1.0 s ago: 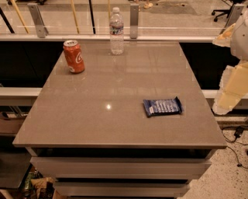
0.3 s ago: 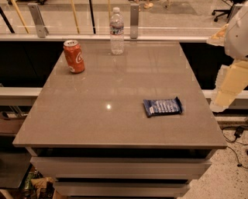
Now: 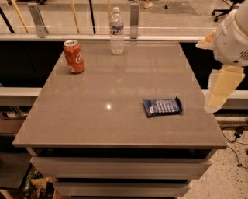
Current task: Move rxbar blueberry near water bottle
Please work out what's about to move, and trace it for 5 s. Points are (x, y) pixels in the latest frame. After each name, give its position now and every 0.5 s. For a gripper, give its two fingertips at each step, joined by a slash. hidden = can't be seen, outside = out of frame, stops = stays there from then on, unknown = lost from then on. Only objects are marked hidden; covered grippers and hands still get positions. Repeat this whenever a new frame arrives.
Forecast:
robot gripper: (210, 110)/(198, 45) (199, 115)/(180, 56) (191, 116)/(171, 62) (188, 116)/(167, 65) (188, 116)/(165, 68) (186, 121)/(164, 73) (183, 124)/(160, 77) (180, 128)/(157, 81) (178, 129)/(155, 83) (171, 121)/(158, 94) (168, 116)/(160, 100)

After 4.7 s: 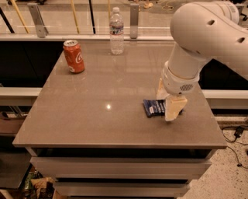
blue rxbar blueberry snack bar: (163, 107) (164, 106) (164, 106) (170, 101) (176, 90) (179, 75) (176, 60) (170, 48) (160, 65) (153, 85) (153, 86)
robot gripper: (169, 119)/(158, 97) (167, 114)/(161, 101) (165, 110)/(163, 106) (169, 103)/(168, 99) (175, 90)/(173, 87) (179, 75)/(176, 72) (175, 60)/(173, 57) (170, 47)/(168, 44) (162, 41)/(161, 39) (156, 39)/(154, 37) (153, 39)/(152, 37)

